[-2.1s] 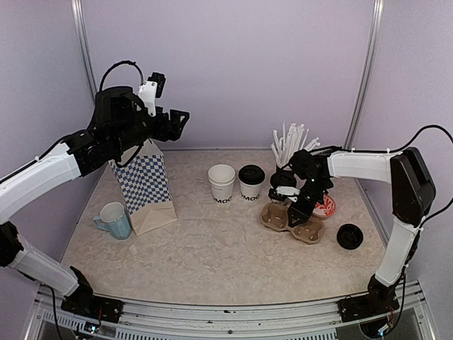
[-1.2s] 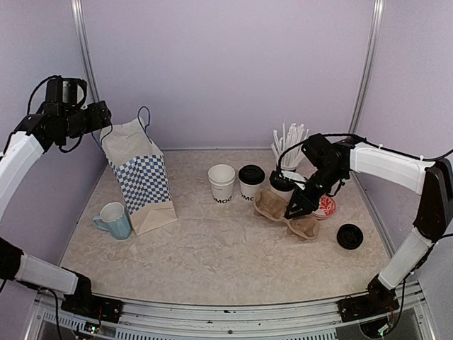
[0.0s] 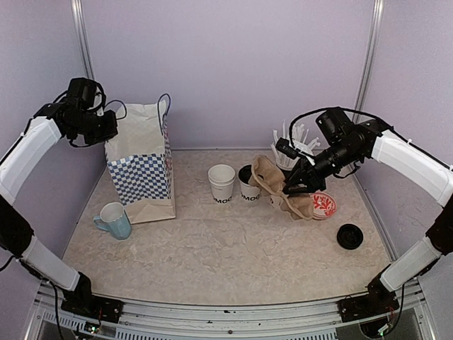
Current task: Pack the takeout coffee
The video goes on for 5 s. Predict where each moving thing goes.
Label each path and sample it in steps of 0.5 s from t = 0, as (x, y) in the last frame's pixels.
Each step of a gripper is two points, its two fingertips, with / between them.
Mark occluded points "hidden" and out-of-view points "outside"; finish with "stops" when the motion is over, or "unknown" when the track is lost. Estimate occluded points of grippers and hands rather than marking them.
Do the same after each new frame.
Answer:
blue checkered paper bag: (141, 164) (145, 142) (177, 182) (213, 213) (236, 225) (244, 231) (240, 233) (240, 234) (240, 234) (242, 233) (247, 234)
brown cardboard cup carrier: (282, 188) (282, 122) (285, 98) (274, 106) (239, 147) (238, 169) (237, 176) (233, 175) (234, 183) (244, 208) (248, 230)
robot's left gripper: (116, 132)/(116, 132) (124, 104)/(125, 104) (170, 139)/(170, 139) (211, 167)/(211, 167) (238, 175)/(239, 175) (244, 175)/(250, 180) (217, 132)/(228, 136) (188, 125)/(199, 128) (177, 129)/(189, 132) (165, 135)/(177, 137) (152, 137)/(164, 136)
robot's right gripper: (285, 190)/(286, 184) (288, 126)/(290, 119) (292, 101)/(294, 95) (286, 112)/(284, 103) (252, 159)/(246, 148) (253, 180)/(246, 169) (249, 193)/(243, 184) (242, 170)/(238, 160) (240, 189)/(237, 180) (251, 215)/(248, 207) (255, 234)/(253, 226)

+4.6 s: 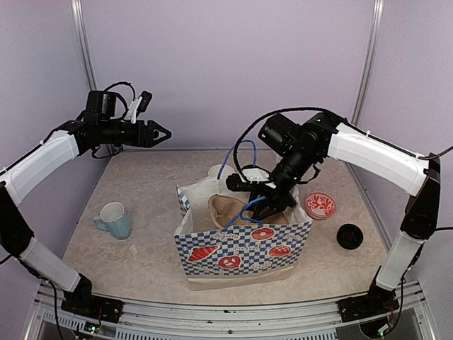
blue checkered paper bag: (242, 233) (249, 234) (253, 234) (254, 233) (253, 231) (251, 230) (251, 229) (251, 229) (250, 228) (225, 222) (207, 223)
brown cardboard cup carrier: (246, 215) (249, 236) hidden hidden hidden hidden hidden hidden hidden (217, 239) (215, 241)
robot's left gripper: (159, 135)/(170, 135) (152, 136)/(163, 135) (153, 137)/(164, 136) (152, 137)/(164, 136) (174, 143)/(184, 146) (217, 139)/(229, 151) (221, 158)/(232, 172) (211, 151)/(222, 168) (227, 182)/(229, 185) (204, 180)/(204, 180) (188, 186)/(189, 186)
robot's right gripper: (253, 221)/(250, 213) (257, 240)/(254, 232) (257, 243)/(255, 235) (258, 251)/(255, 242) (257, 247)/(249, 228) (267, 204)/(260, 181) (304, 168)/(301, 146) (304, 158)/(305, 140) (302, 159)/(304, 142) (296, 162)/(302, 141) (288, 171)/(294, 156)

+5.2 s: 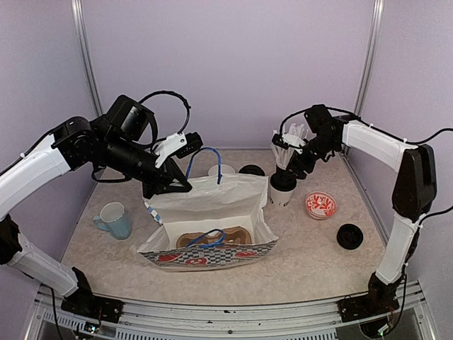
blue checkered paper bag: (208, 225) (208, 225) (208, 225) (208, 225) (208, 225) (210, 226) (211, 226) (212, 227) (212, 227) (212, 227) (220, 222)
white coffee cup with black lid: (282, 189) (282, 189) (282, 189) (282, 189) (284, 192) (291, 202) (300, 218) (306, 232) (306, 232) (306, 232) (300, 201)
robot's left gripper: (190, 188)/(190, 188) (192, 189)/(192, 189) (192, 189)/(192, 189) (192, 190)/(192, 190) (193, 190)/(193, 190) (193, 190)/(193, 191) (199, 188)/(199, 188) (201, 188)/(201, 189) (201, 189)/(201, 189) (202, 189)/(202, 190) (205, 184)/(205, 184)
robot's right gripper: (286, 176)/(293, 161) (283, 176)/(291, 161) (280, 184)/(287, 168) (277, 185)/(284, 170) (277, 187)/(283, 174) (282, 195)/(287, 182) (297, 217)/(299, 201) (308, 230)/(305, 209) (310, 233)/(306, 211) (310, 233)/(306, 214) (307, 207)/(303, 186)

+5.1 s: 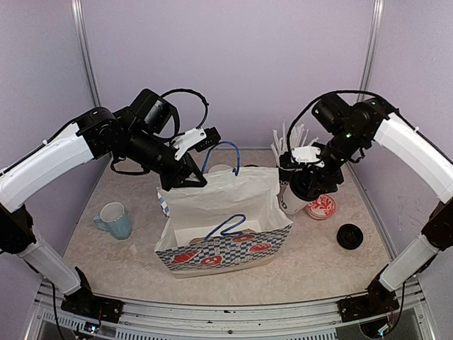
blue checkered paper bag: (222, 221) (229, 210) (230, 208) (235, 211) (235, 214) (234, 216) (241, 233) (245, 241) (245, 242) (246, 246) (247, 250)
brown cardboard cup carrier: (223, 244) (224, 231) (227, 226) (232, 232) (232, 233) (232, 235) (235, 241) (237, 243) (237, 243) (238, 245) (240, 247)
white coffee cup with black lid: (299, 193) (300, 128) (292, 149) (267, 179) (257, 198) (264, 213) (269, 231) (267, 232) stops
robot's left gripper: (205, 183)/(205, 184) (207, 173)/(207, 173) (214, 173)/(215, 173) (217, 173)/(217, 173) (217, 175)/(218, 177) (206, 147)/(215, 164) (190, 156)/(201, 163) (200, 178)/(209, 184) (212, 195)/(218, 201) (219, 207)/(224, 213) (222, 212)/(226, 218)
robot's right gripper: (308, 196)/(304, 174) (318, 138)/(318, 109) (316, 162)/(309, 129) (284, 185)/(275, 154) (269, 207)/(259, 178) (277, 227)/(265, 198) (286, 242)/(272, 215) (277, 240)/(265, 213) (275, 244)/(262, 219) (280, 246)/(267, 222) (277, 248)/(265, 224)

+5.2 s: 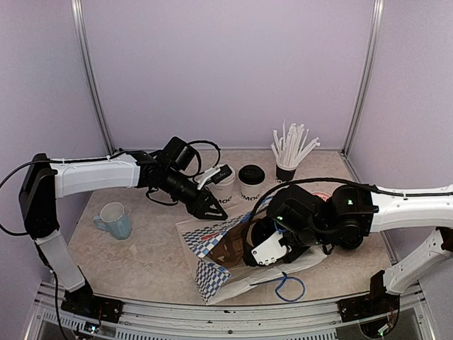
blue checkered paper bag: (248, 251) (248, 250) (246, 249) (246, 239) (249, 239) (247, 237) (245, 235) (243, 232) (242, 232) (242, 230) (242, 228)
brown cardboard cup carrier: (241, 247) (240, 247) (240, 244) (241, 240) (239, 255) (238, 258) (238, 259) hidden hidden hidden hidden
robot's left gripper: (222, 212)/(226, 218) (221, 212)/(225, 218) (220, 210)/(225, 217) (220, 211)/(224, 217) (223, 220)/(226, 225) (213, 208)/(218, 212) (206, 198)/(211, 202) (193, 178)/(201, 183) (178, 147)/(186, 154) (203, 158)/(207, 172) (225, 165)/(228, 174)
robot's right gripper: (276, 247)/(263, 224) (276, 245)/(264, 222) (274, 243)/(263, 220) (271, 242)/(260, 219) (274, 252)/(260, 229) (274, 256)/(261, 235) (273, 257)/(261, 236) (271, 254)/(259, 234) (270, 253)/(259, 233) (268, 249)/(253, 220) (265, 242)/(250, 210)

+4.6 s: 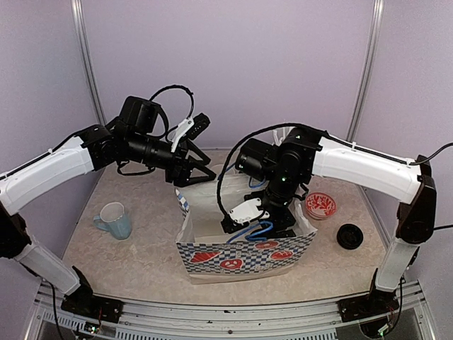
blue checkered paper bag: (242, 229) (242, 227) (244, 228) (245, 253) (245, 277) (240, 249) (218, 233) (197, 223) (196, 222) (194, 221) (207, 208)
white coffee cup with black lid: hidden hidden hidden (268, 266) (268, 280) (261, 261) hidden hidden hidden hidden hidden
white coffee cup with black lid: hidden hidden hidden (251, 183) (251, 183) (251, 183) (251, 183) (251, 183) (252, 183) (255, 186) (274, 195)
robot's left gripper: (209, 162)/(214, 177) (227, 172)/(229, 176) (225, 176)/(226, 177) (228, 213)/(228, 214) (227, 245)/(227, 246) (220, 198)/(221, 199) (193, 182)/(193, 183) (171, 170)/(172, 171) (170, 170)/(171, 170) (174, 169)/(175, 169) (183, 158)/(183, 158)
robot's right gripper: (269, 249)/(253, 219) (265, 237)/(249, 204) (276, 192)/(263, 149) (321, 159)/(322, 124) (311, 168)/(312, 134) (283, 182)/(283, 161) (262, 180)/(265, 162) (254, 180)/(260, 163) (249, 180)/(257, 165) (249, 178)/(256, 167) (270, 181)/(275, 166)

